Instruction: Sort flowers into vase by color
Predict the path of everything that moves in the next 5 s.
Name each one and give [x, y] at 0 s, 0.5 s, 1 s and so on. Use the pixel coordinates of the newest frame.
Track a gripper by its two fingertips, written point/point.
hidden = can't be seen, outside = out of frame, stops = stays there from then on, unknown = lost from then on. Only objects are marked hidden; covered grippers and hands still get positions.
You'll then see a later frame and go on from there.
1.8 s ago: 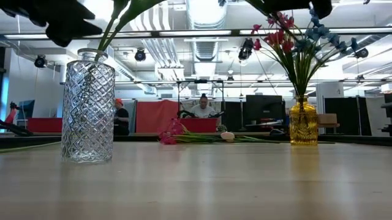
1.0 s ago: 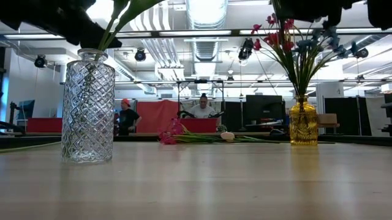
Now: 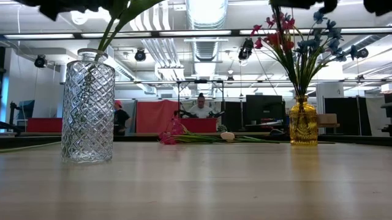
blue flower bunch: [277, 6] [260, 3] hidden hidden hidden hidden [219, 6] hidden [283, 21] [288, 29] [293, 37]
robot's right gripper: [275, 4]/[276, 4] outside outside outside outside outside outside outside [278, 32]/[279, 32] [284, 33]/[284, 33] [289, 40]/[289, 40]

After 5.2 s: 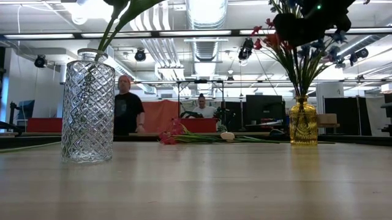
blue flower bunch: [295, 40] [294, 44] [292, 48] [289, 51] [289, 49] [290, 49] [290, 51] [290, 52] [289, 53] stops
robot's left gripper: outside [128, 7]/outside [120, 26]/[119, 19] [117, 21]/[116, 14] [117, 21]/[117, 14] [117, 21]/[117, 14] [117, 21]/[117, 14] outside outside outside outside
robot's right gripper: [291, 45]/[291, 45] [287, 49]/[288, 49] [285, 52]/[288, 52] [283, 55]/[289, 54] [285, 55]/[289, 55] [286, 58]/[287, 58] [288, 62]/[288, 62] [289, 65]/[289, 65] [289, 66]/[289, 66] [289, 66]/[289, 66] [285, 65]/[292, 63]

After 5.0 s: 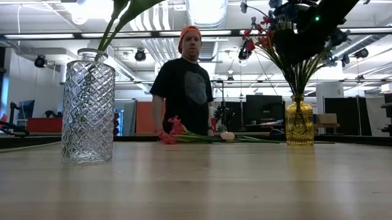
blue flower bunch: [290, 56] [286, 56] [287, 60] [291, 63] [293, 65] [293, 66] stops
robot's left gripper: outside outside outside outside outside outside outside outside [143, 15]/[145, 11] [118, 56]/[124, 53] [84, 114]/[93, 119]
robot's right gripper: [285, 65]/[292, 63] [282, 56]/[285, 56] [286, 61]/[286, 61] [290, 71]/[290, 71] [292, 75]/[292, 74] [290, 73]/[293, 71] [284, 66]/[292, 64] [278, 40]/[287, 39] [271, 15]/[279, 17] [269, 2]/[279, 6] [268, 1]/[278, 5]

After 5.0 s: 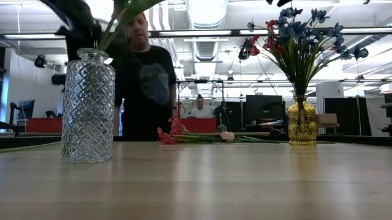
pink tulip: [54, 144] [54, 144] [59, 141] [72, 119] [104, 21] hidden [102, 5] [102, 9] [101, 15] [102, 22] [101, 42]
robot's left gripper: [84, 114]/[93, 119] [75, 136]/[84, 141] [79, 143]/[80, 144] [93, 122]/[93, 122] [138, 1]/[138, 1] outside outside outside outside outside outside
robot's right gripper: [268, 1]/[278, 5] [268, 0]/[278, 4] [268, 0]/[278, 4] [268, 0]/[278, 4] outside stops

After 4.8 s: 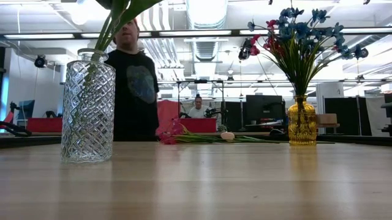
pink tulip: [104, 31] [96, 60] stops
robot's left gripper: outside outside outside [114, 8]/[113, 1] [108, 13]/[106, 6] [98, 24]/[96, 19] [90, 28]/[88, 23] stops
robot's right gripper: outside outside outside outside outside [194, 2]/outside [197, 45]/[200, 40] [195, 68]/[196, 63] [195, 81]/[196, 76] [205, 92]/[205, 87] [205, 109]/[206, 103]

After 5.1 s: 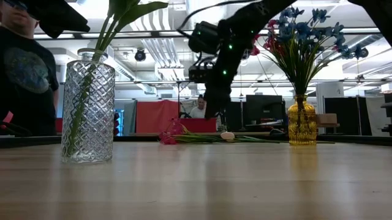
magenta flower bunch: [207, 135] [207, 135] [207, 135] [207, 135] [207, 136] [206, 132] [205, 127] [203, 122] [204, 108] [209, 91] [215, 77]
robot's left gripper: [89, 29]/[87, 25] [89, 29]/[87, 24] [91, 30]/[89, 25] [91, 30]/[90, 26] [91, 30]/[90, 26] [91, 30]/[90, 26] [92, 30]/[91, 26] [92, 30]/[91, 26] [92, 29]/[92, 25] [98, 28]/[98, 24] [100, 28]/[100, 24]
robot's right gripper: [206, 115]/[207, 108] [202, 122]/[206, 115] [204, 126]/[208, 120] [207, 137]/[210, 130] [207, 137]/[210, 132] [207, 137]/[208, 137] [202, 125]/[202, 124] [201, 116]/[201, 116] [203, 104]/[203, 104] [210, 86]/[210, 86] [217, 72]/[218, 72]

